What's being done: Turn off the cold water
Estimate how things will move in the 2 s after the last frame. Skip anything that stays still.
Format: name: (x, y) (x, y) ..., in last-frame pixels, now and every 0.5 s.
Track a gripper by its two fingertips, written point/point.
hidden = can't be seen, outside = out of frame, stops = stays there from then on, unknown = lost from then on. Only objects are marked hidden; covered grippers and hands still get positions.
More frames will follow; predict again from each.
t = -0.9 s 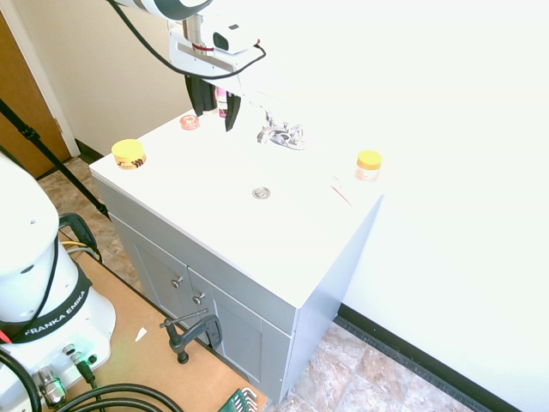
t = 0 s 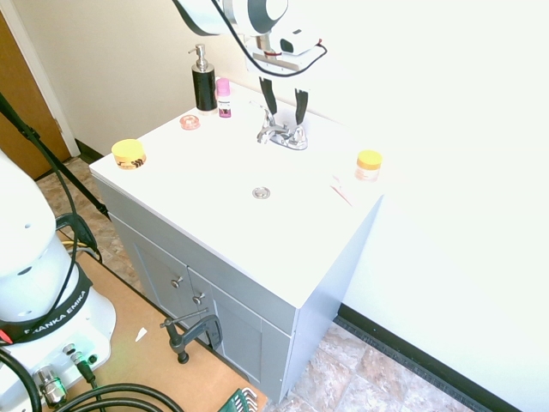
gripper: (304, 115)/(282, 106) (318, 127)/(296, 119) (322, 130)/(300, 123) (332, 137)/(310, 131) (345, 134)/(323, 128)

